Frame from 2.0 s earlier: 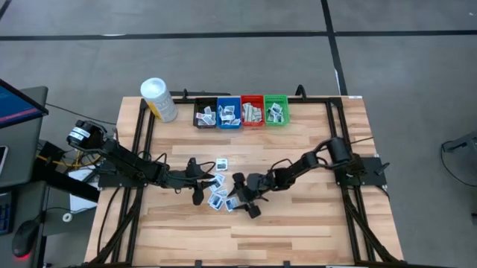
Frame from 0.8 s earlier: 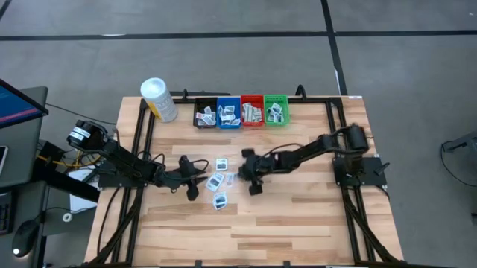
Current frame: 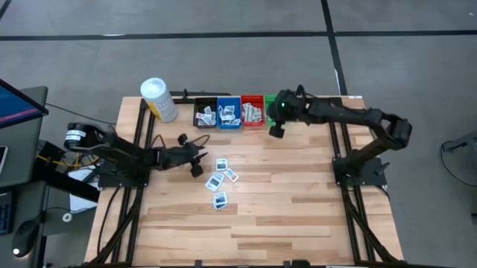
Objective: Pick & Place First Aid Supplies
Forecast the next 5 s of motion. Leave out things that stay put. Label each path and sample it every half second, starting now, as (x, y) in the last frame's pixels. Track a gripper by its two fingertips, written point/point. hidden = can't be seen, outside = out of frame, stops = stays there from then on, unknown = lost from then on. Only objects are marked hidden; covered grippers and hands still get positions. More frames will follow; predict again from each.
robot's left gripper: (206, 148)/(208, 153) (203, 132)/(205, 137) (199, 114)/(201, 119) (196, 111)/(198, 116) (202, 124)/(202, 129) (208, 152)/(206, 157) (202, 176)/(201, 181) (199, 187)/(197, 193) stops
robot's right gripper: (270, 115)/(270, 115) (277, 108)/(277, 108) (276, 108)/(276, 107) (274, 109)/(276, 105) (266, 116)/(268, 111) (241, 149)/(242, 144) (225, 189)/(224, 184) (217, 204)/(217, 198) (220, 197)/(220, 192) (223, 194)/(223, 191) (225, 193)/(225, 193)

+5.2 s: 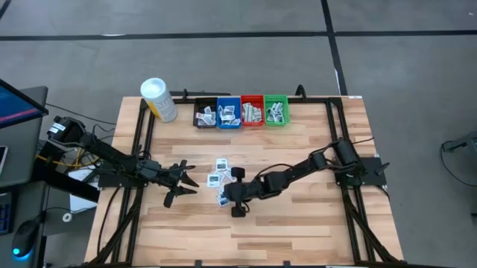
white and teal packet: (223, 194) (223, 195) (222, 194) (223, 194) hidden hidden hidden (275, 113) stops
robot's left gripper: (199, 187)/(197, 192) (199, 187)/(197, 192) (200, 186)/(198, 192) (200, 186)/(198, 192) (200, 186)/(198, 192) (202, 177)/(201, 183) (204, 166)/(203, 172) stops
robot's right gripper: (224, 193)/(224, 193) (223, 197)/(223, 195) (223, 198)/(224, 190) (225, 192)/(226, 191) (223, 187)/(223, 187) (234, 155)/(234, 154) (267, 119)/(267, 119) (276, 110)/(280, 107) (256, 130)/(261, 122) (249, 169)/(248, 160) (228, 181)/(226, 172)

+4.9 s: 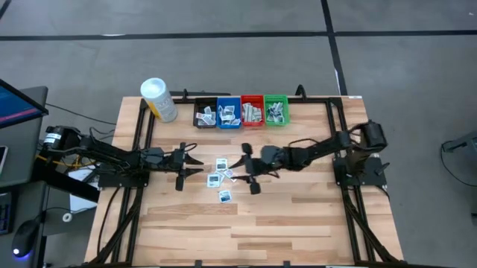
white and teal packet: (225, 197) (225, 197) (225, 197) (225, 197) (225, 197) (223, 195) (223, 186) (228, 161) (248, 133) (265, 116) (274, 109)
robot's left gripper: (204, 164)/(204, 170) (204, 164)/(204, 170) (204, 166)/(204, 171) (200, 183)/(199, 189) (198, 187)/(197, 192) (198, 187)/(198, 193) (199, 184)/(199, 190) (201, 168)/(202, 173) (202, 162)/(204, 167) (203, 154)/(205, 158) (208, 139)/(209, 145)
robot's right gripper: (232, 176)/(231, 168) (225, 195)/(222, 189) (222, 196)/(220, 190) (223, 207)/(220, 199) (223, 207)/(221, 199) (223, 202)/(223, 198) (223, 197)/(223, 197) (224, 164)/(224, 164) (241, 134)/(241, 134) (262, 113)/(262, 113) (273, 104)/(273, 104)

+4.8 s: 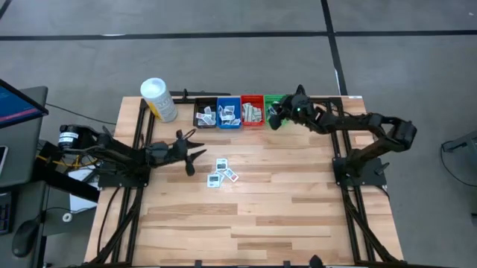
white and blue wipe packet: (213, 180) (213, 180) (213, 180) (213, 180) (213, 180) (214, 180) (216, 180) (218, 180) (222, 172) (223, 150) (218, 124)
robot's left gripper: (205, 145)/(207, 150) (210, 132)/(211, 137) (211, 133)/(213, 139) (213, 161)/(212, 166) (210, 177)/(210, 183) (213, 178)/(213, 184) (214, 178)/(214, 184) (214, 181)/(214, 182) (225, 175)/(225, 176) (223, 151)/(223, 152) (216, 126)/(216, 127)
robot's right gripper: (270, 106)/(271, 106) (272, 106)/(273, 106) (274, 103)/(277, 100) (256, 124)/(258, 119) (250, 161)/(250, 155) (253, 178)/(253, 172) (254, 182)/(254, 176) (253, 180)/(253, 174) (250, 167)/(251, 161) (251, 145)/(252, 139) (255, 134)/(257, 129)

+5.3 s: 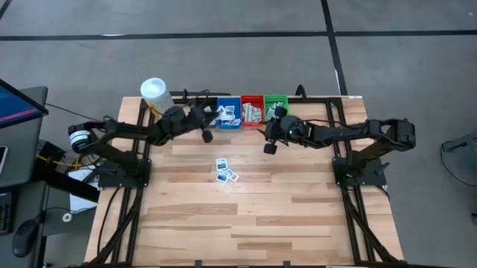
white and blue wipe packet: (219, 112) (229, 105) (229, 106) (228, 113) stops
robot's left gripper: (218, 114)/(219, 114) (227, 102)/(227, 102) (228, 101)/(228, 103) (227, 100)/(229, 104) (228, 101)/(230, 105) (233, 120)/(234, 124) (231, 150)/(231, 154) (223, 160)/(224, 164) (222, 158)/(223, 162) (216, 157)/(217, 161) (216, 158)/(216, 158)
robot's right gripper: (258, 129)/(259, 124) (259, 124)/(260, 119) (262, 120)/(263, 115) (262, 120)/(263, 115) (262, 121)/(263, 115) (258, 127)/(260, 121) (255, 138)/(256, 132) (255, 157)/(254, 152) (258, 163)/(257, 157) stops

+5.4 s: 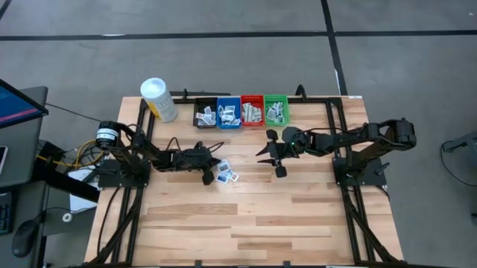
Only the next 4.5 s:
white and blue wipe packet: (223, 166) (225, 147) (227, 129) (228, 110) (229, 114) stops
robot's left gripper: (221, 161)/(221, 161) (228, 155)/(228, 155) (223, 127)/(223, 127) (223, 103)/(223, 103) (225, 108)/(225, 108) (224, 108)/(227, 110) (237, 135)/(239, 139) (228, 178)/(228, 183) (223, 174)/(224, 179) (220, 172)/(221, 176)

